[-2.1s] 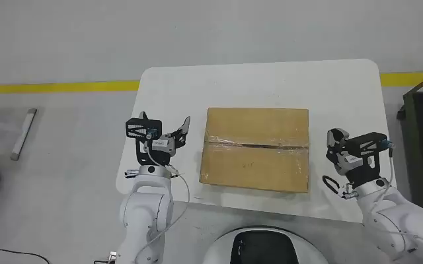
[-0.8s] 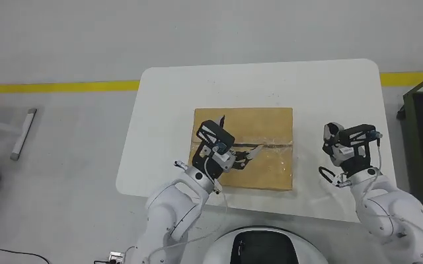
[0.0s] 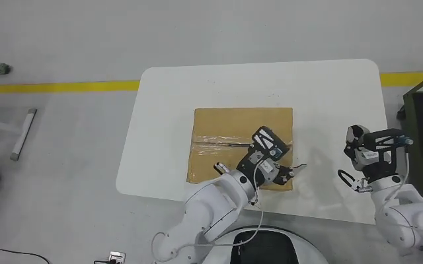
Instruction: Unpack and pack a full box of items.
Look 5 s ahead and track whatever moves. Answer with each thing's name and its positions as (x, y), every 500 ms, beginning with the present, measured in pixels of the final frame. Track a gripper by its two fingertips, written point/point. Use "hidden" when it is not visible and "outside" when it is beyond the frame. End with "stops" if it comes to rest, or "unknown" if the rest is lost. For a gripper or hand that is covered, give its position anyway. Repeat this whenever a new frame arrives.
clear tape strip: (242, 144) (242, 144) (242, 144) (242, 144) (239, 143) (232, 140) (224, 136) (207, 127) (179, 118) (150, 113) (136, 118)
robot's left gripper: (265, 129)/(307, 169) (265, 126)/(307, 160) (264, 126)/(296, 150) (267, 132)/(288, 148) (273, 138)/(276, 141) (264, 125)/(264, 125) (250, 121)/(251, 121) (217, 106)/(217, 106) (162, 88)/(163, 88) (132, 86)/(132, 87) (115, 89)/(116, 89)
robot's right gripper: (348, 127)/(348, 127) (352, 133)/(352, 133) (350, 135)/(350, 135) (349, 136)/(349, 136) (349, 136)/(350, 136) (345, 120)/(345, 120) (297, 121)/(298, 121) (286, 133)/(286, 133) stops

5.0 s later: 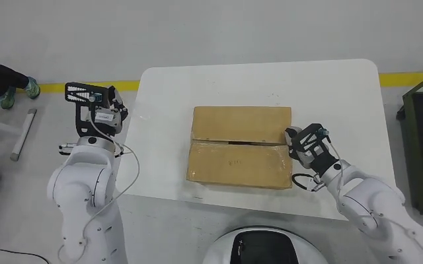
cardboard box: (241, 147) (241, 147) (241, 147) (241, 147) (239, 143) (238, 140) (238, 139) (238, 137) (238, 133) (237, 128) (237, 127)
clear tape strip: (136, 118) (161, 129) (186, 140) (185, 141) (184, 139) (183, 137) (183, 137) (183, 137) hidden hidden hidden
robot's left gripper: (115, 89)/(116, 89) (65, 95)/(121, 99) (114, 91)/(170, 109) (225, 114)/(258, 153) (221, 106)/(248, 141) (223, 105)/(246, 141) (224, 97)/(244, 133) (223, 78)/(244, 116) (224, 46)/(246, 88) (232, 35)/(251, 78) (234, 32)/(249, 75)
robot's right gripper: (284, 133)/(285, 133) (285, 133)/(286, 133) (302, 114)/(303, 114) (343, 118)/(343, 118) (342, 121)/(342, 120) (337, 106)/(369, 88) (342, 108)/(415, 64) stops

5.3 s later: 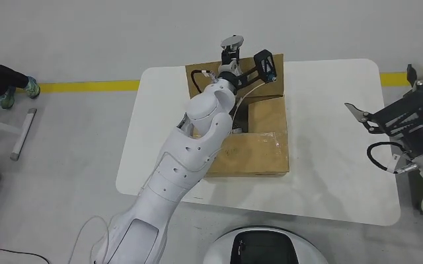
robot's left gripper: (233, 33)/(248, 75) (220, 36)/(243, 77) (208, 40)/(236, 80) (180, 84)/(220, 118) (173, 114)/(217, 141) (172, 114)/(217, 140) (172, 114)/(217, 140) (172, 114)/(217, 140) (172, 114)/(217, 140) (167, 96)/(215, 126) (185, 96)/(222, 133)
robot's right gripper: (342, 108)/(415, 64) (342, 109)/(413, 66) (335, 112)/(390, 95) (315, 115)/(329, 105) (298, 134)/(298, 134) (288, 133)/(295, 121) (274, 133)/(282, 122) (274, 148)/(281, 133) (275, 148)/(276, 147) (277, 156)/(277, 156) (285, 154)/(285, 153)

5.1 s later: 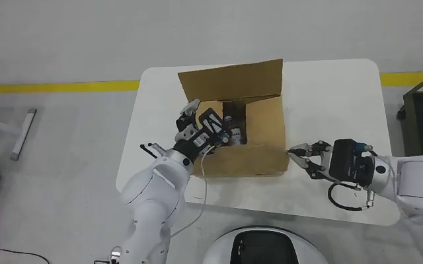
cardboard box: (235, 127) (234, 129) (232, 132) (232, 134) (235, 143) (234, 144) (229, 147) (225, 151) stops
robot's left gripper: (190, 99)/(224, 137) (196, 102)/(228, 143) (207, 108)/(238, 153) (213, 108)/(243, 159) stops
robot's right gripper: (285, 153)/(285, 152) (289, 152)/(296, 131) (290, 140)/(300, 117) (278, 157)/(278, 157) (278, 181)/(278, 181) (297, 134)/(297, 134) (276, 156)/(276, 155) (286, 137)/(286, 137) (261, 101)/(261, 101) (259, 93)/(260, 93) (274, 81)/(274, 81)

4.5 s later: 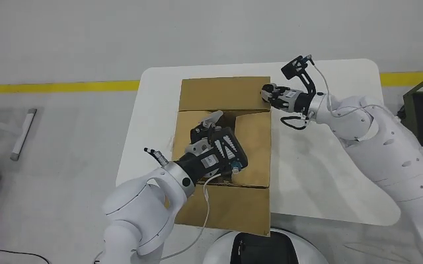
cardboard box: (223, 151) (223, 151) (223, 151) (223, 150) (224, 150) (226, 150) (228, 150) (231, 150) (235, 150) stops
plastic bottle with blue label: hidden hidden hidden (223, 154) (224, 154) (224, 153) (227, 154) (232, 155) (236, 155) stops
robot's left gripper: (213, 108)/(243, 159) (213, 108)/(243, 159) (205, 120)/(238, 162) (193, 129)/(224, 159) (185, 129)/(211, 154) (195, 136)/(198, 139) (148, 115)/(189, 140) (112, 118)/(158, 140) (107, 120)/(152, 140) (103, 105)/(159, 127) (216, 118)/(258, 159)
robot's right gripper: (259, 93)/(260, 93) (274, 81)/(274, 81) (305, 116)/(306, 116) (307, 120)/(308, 120) (291, 126)/(291, 126) (262, 144)/(262, 143) (259, 145)/(260, 145) (266, 138)/(266, 137) (271, 130)/(271, 130) (299, 109)/(300, 109) (313, 116)/(313, 116)

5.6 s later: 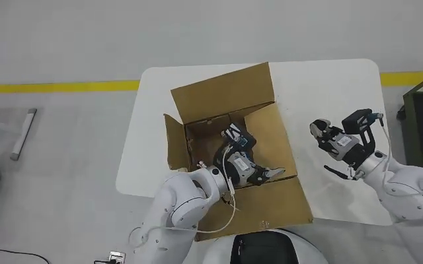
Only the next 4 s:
cardboard box: (237, 150) (237, 150) (237, 150) (240, 148) (246, 146) (249, 145) stops
plastic bottle with blue label: (238, 156) (238, 156) (238, 156) (241, 154) (245, 152) stops
robot's left gripper: (249, 138)/(285, 173) (248, 144)/(286, 163) (245, 148)/(278, 150) (257, 148)/(285, 148) (279, 135)/(311, 148) (320, 147)/(362, 177) (322, 148)/(364, 178) stops
robot's right gripper: (309, 125)/(309, 125) (300, 130)/(300, 130) (294, 134)/(294, 134) (290, 135)/(305, 125) (328, 117)/(351, 111) (362, 112)/(379, 109) (345, 114)/(354, 110) (343, 111)/(348, 109) (333, 118)/(337, 116)

